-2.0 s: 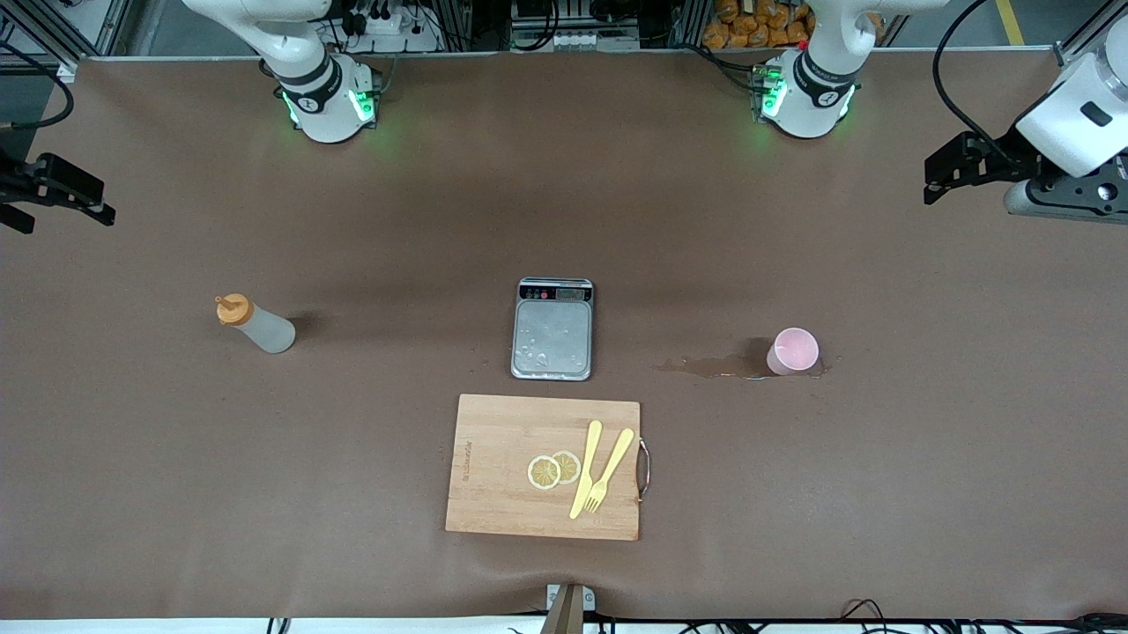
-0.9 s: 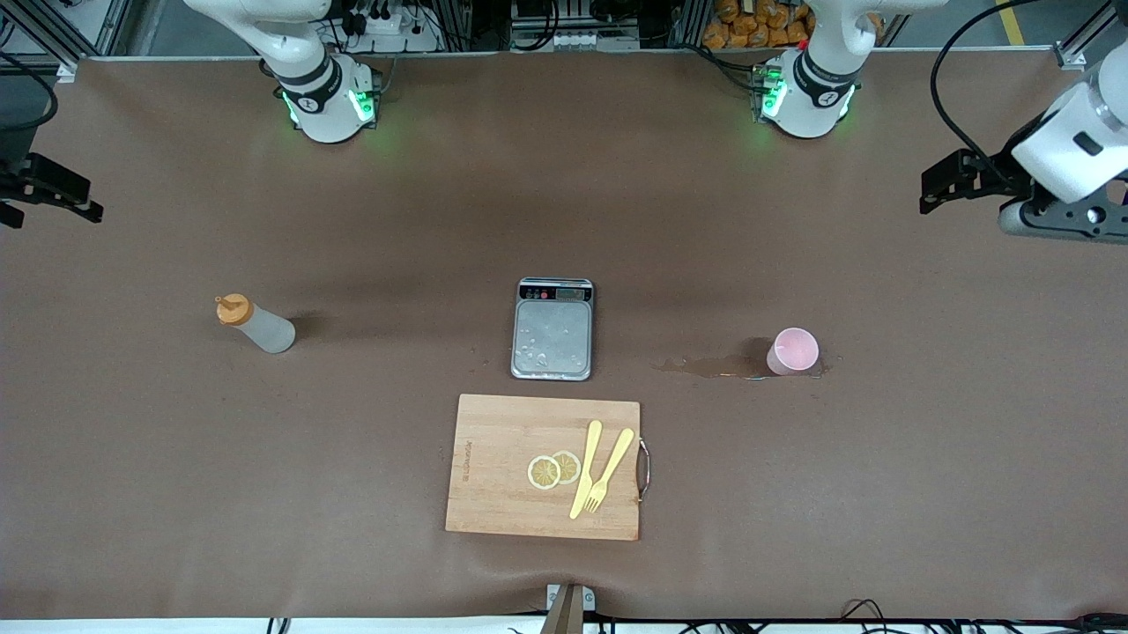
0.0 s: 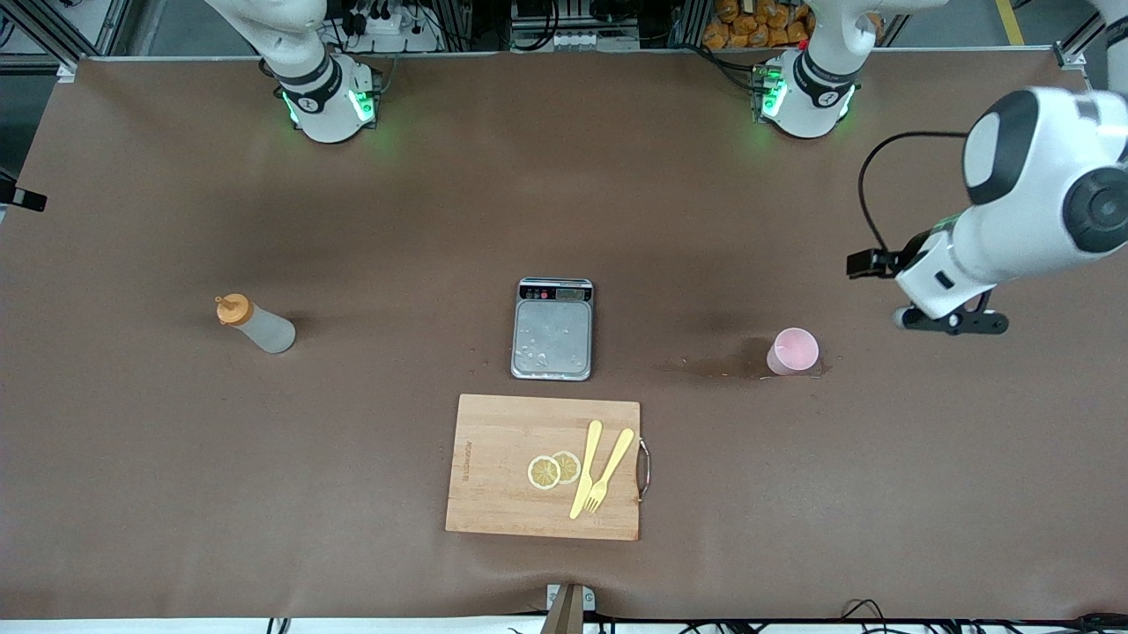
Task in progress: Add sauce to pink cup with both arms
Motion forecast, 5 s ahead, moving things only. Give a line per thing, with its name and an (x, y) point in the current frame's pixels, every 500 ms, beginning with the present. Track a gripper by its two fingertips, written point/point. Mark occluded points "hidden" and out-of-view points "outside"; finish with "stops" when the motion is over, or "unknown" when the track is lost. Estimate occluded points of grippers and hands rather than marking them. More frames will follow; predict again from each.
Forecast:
pink cup: (793, 350) (793, 350) (793, 350) (793, 350) (793, 350) (793, 350) (796, 353) (786, 356) (729, 345) (633, 326) (564, 317)
robot's left gripper: (854, 273)/(912, 276) (820, 318)/(873, 320) (803, 340)/(852, 340) (796, 349)/(844, 349) (789, 352)/(835, 352) (791, 353)/(822, 353) (804, 354)/(806, 354) (807, 359)/(809, 359) (748, 344)/(749, 343) (638, 315)/(640, 314) (572, 308)/(573, 307)
robot's right gripper: outside/(44, 204) (38, 213)/(75, 236) (24, 199)/(51, 233) (56, 210)/(76, 248) (98, 240)/(108, 281) (116, 259)/(119, 300) (163, 279)/(161, 322) (212, 295)/(212, 339) (233, 304)/(234, 347) (246, 307)/(249, 351) (257, 308)/(260, 349)

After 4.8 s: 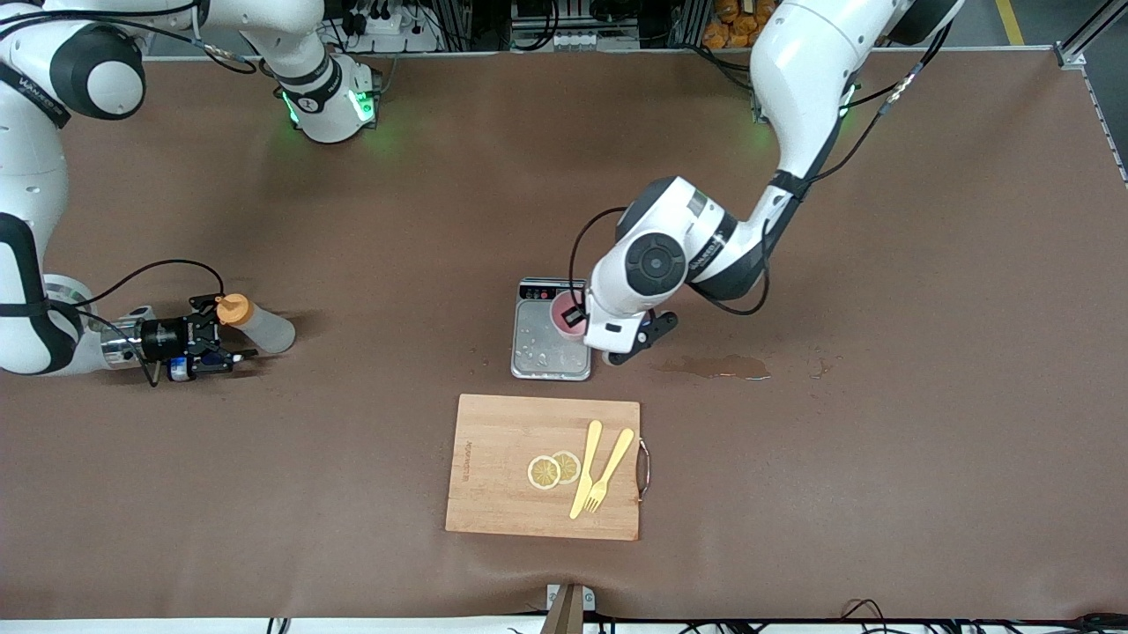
pink cup: (573, 315) (550, 320) (533, 325) stops
sauce bottle with orange cap: (257, 324) (259, 327) (264, 331) (273, 339) (285, 343) (310, 343) (359, 346) (400, 343) (439, 326) (442, 315) (429, 311)
robot's left gripper: (586, 307)/(588, 306) (555, 317)/(556, 316) (544, 319)/(549, 315) (535, 333)/(568, 312) (534, 335)/(574, 310) (566, 317)/(611, 291) (678, 282)/(734, 266) (775, 283)/(834, 279) (824, 268)/(887, 269) (889, 240)/(960, 246) (891, 218)/(964, 234)
robot's right gripper: (253, 308)/(256, 350) (266, 313)/(268, 344) (271, 320)/(273, 339) (280, 327)/(284, 347) (285, 332)/(290, 352) (308, 331)/(313, 353) (357, 334)/(361, 356) (390, 328)/(393, 350) (425, 310)/(426, 333) (429, 295)/(428, 318) (400, 295)/(399, 318)

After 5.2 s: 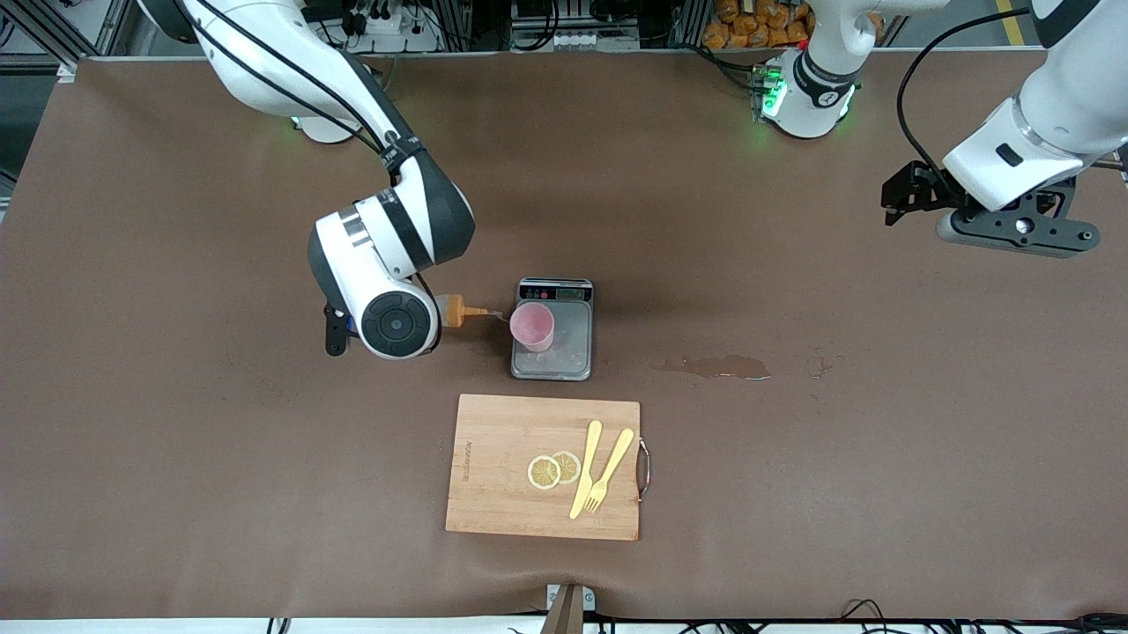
sauce bottle with orange cap: (425, 310) (426, 312) (428, 313) (397, 331) (325, 331) (272, 328) (236, 332) stops
robot's left gripper: (890, 220)/(964, 231) (899, 219)/(974, 227) (900, 212)/(973, 221) (904, 211)/(979, 219) (909, 212)/(985, 221) (912, 212)/(988, 220) (920, 210)/(998, 214) stops
robot's right gripper: (402, 295)/(401, 317) (404, 296)/(404, 317) (407, 298)/(406, 319) (380, 316)/(381, 337) (318, 317)/(324, 340) (269, 315)/(278, 339) (239, 320)/(246, 342) (240, 323)/(246, 344) (241, 321)/(246, 342) (242, 316)/(249, 345) (216, 315)/(227, 358)

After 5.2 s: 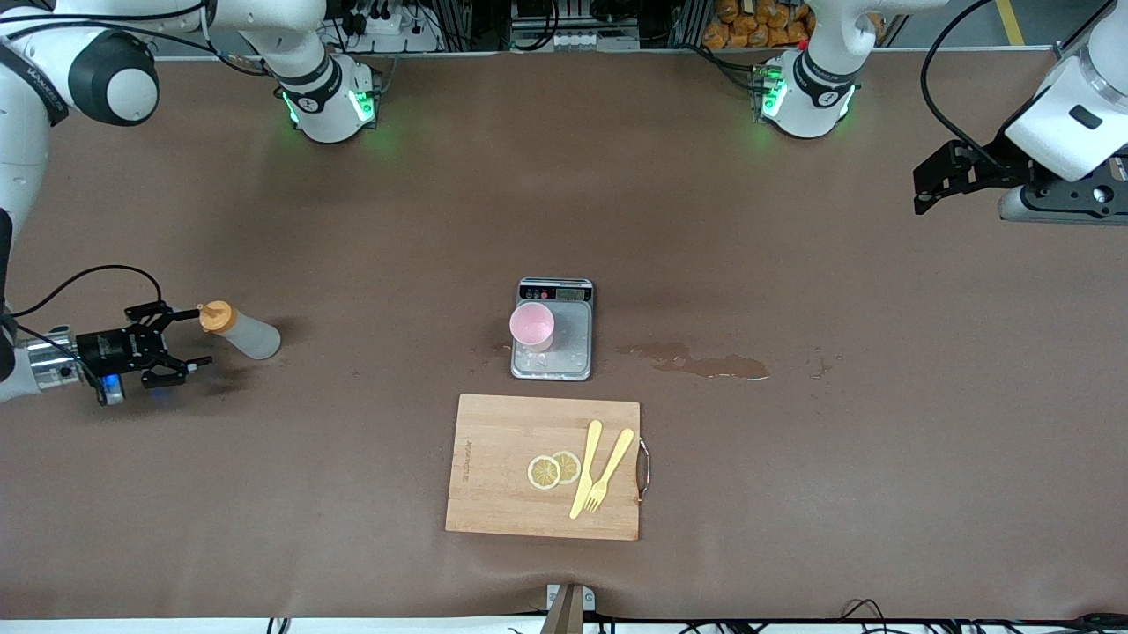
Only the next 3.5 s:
robot's right gripper: (198, 314)/(210, 357) (142, 300)/(161, 345) (90, 287)/(134, 314) (107, 266)/(163, 284) (109, 242)/(166, 255) (76, 253)/(146, 256) (42, 271)/(115, 267) (43, 271)/(116, 267)

